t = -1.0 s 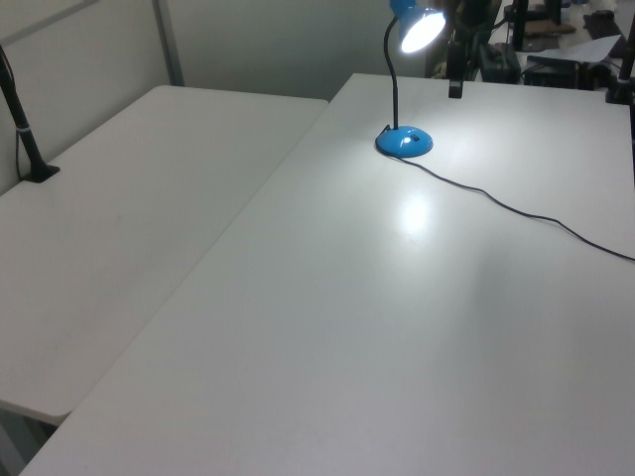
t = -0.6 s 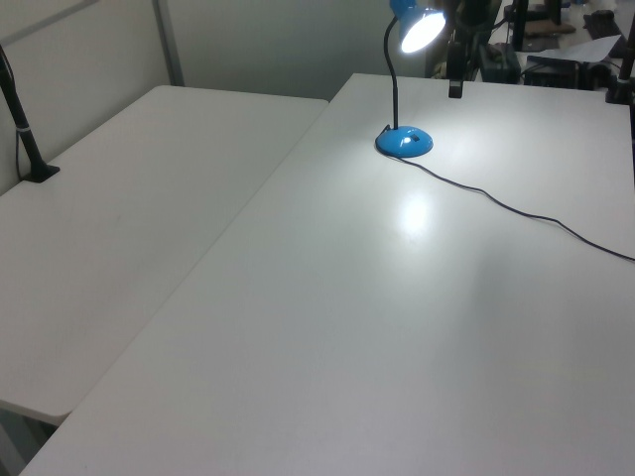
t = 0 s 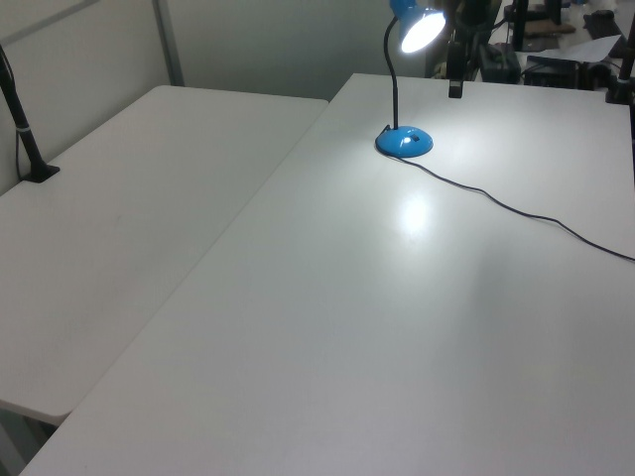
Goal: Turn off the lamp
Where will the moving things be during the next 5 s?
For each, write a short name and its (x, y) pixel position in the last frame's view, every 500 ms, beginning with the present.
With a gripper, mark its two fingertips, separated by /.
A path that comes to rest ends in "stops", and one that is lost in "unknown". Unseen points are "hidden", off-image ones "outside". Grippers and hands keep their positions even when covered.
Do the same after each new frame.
gripper: (465, 72)/(455, 96) (465, 72)/(455, 96) (465, 72)/(455, 97) (461, 86)/(458, 97) (462, 91)/(462, 91) (467, 93)/(467, 94) (459, 114)/(459, 114) (436, 135)/(436, 136) (429, 135)/(429, 135) (422, 136)/(422, 136) (421, 137)/(420, 137)

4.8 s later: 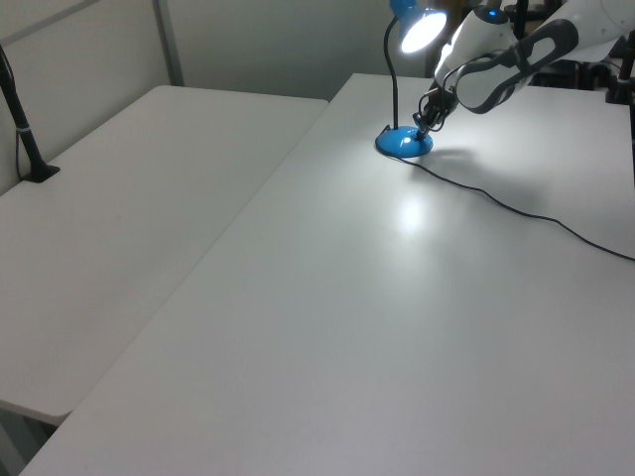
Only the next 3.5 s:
gripper: (421, 137)/(421, 137) (420, 138)/(420, 138) (421, 145)/(421, 145) (413, 149)/(412, 150) (426, 148)/(426, 149) (442, 119)/(436, 131) (455, 91)/(445, 115) (462, 79)/(449, 102)

